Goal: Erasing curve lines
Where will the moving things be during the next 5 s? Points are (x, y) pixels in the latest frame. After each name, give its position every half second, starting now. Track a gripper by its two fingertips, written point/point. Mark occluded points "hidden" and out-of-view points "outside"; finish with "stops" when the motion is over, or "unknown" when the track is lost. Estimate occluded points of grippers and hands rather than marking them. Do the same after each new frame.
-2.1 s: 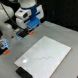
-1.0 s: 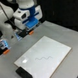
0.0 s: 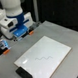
gripper: (17, 40)/(26, 34) (12, 48)/(22, 41) (10, 54)/(20, 45) (9, 59)/(19, 50) (9, 62)/(19, 53) (9, 67)/(19, 57) (11, 69)/(21, 59) (12, 71)/(22, 61) (15, 75)/(24, 64) (18, 75)/(27, 65) (20, 77)/(28, 67)

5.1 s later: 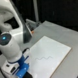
black whiteboard eraser: (24, 74) (24, 74) (24, 74) (24, 74) (24, 74) (24, 73) (24, 70) (25, 65) (33, 54) (30, 55) (30, 55)
gripper: (20, 77)/(28, 67) outside/(28, 69) outside/(29, 70) outside/(28, 71) outside/(27, 73) outside/(27, 73) (21, 73)/(26, 68) (23, 66)/(28, 62) (30, 55)/(35, 52) (28, 56)/(34, 52) (26, 54)/(33, 51)

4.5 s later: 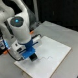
black whiteboard eraser: (30, 55) (30, 55) (30, 54) (30, 55) (32, 56) (33, 58) (33, 58) (33, 58) (33, 59) (35, 59) (38, 58)
gripper: (28, 56)/(34, 52) (26, 54)/(33, 51) (27, 53)/(33, 51) (27, 55)/(33, 54) (28, 56)/(35, 55) (30, 57)/(36, 56) (30, 58)/(36, 56) (30, 58)/(36, 57) (31, 59)/(37, 57) (33, 59)/(39, 57) (35, 58)/(41, 57)

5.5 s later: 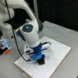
black whiteboard eraser: (40, 59) (42, 59) (44, 58) (47, 58) (49, 58) (51, 58) (52, 58) (53, 57) (50, 56) (45, 55) (40, 54)
gripper: (38, 59)/(44, 57) (40, 59)/(46, 57) (42, 59)/(48, 56) (44, 58)/(50, 56) (47, 58)/(52, 56) (48, 58)/(54, 56) (50, 58)/(56, 56) (50, 58)/(56, 56) (48, 55)/(54, 53) (43, 52)/(49, 51) (38, 54)/(44, 51)

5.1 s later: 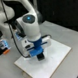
black whiteboard eraser: (39, 54) (33, 58) (27, 62) (25, 68) (27, 71) (28, 73) stops
gripper: (36, 54)/(42, 52) (29, 59)/(35, 55) (24, 64)/(30, 59) (22, 71)/(27, 66) (23, 76)/(28, 70) outside/(29, 72) outside/(29, 72) (25, 77)/(30, 72) (25, 77)/(30, 72) outside/(31, 70) outside/(31, 69)

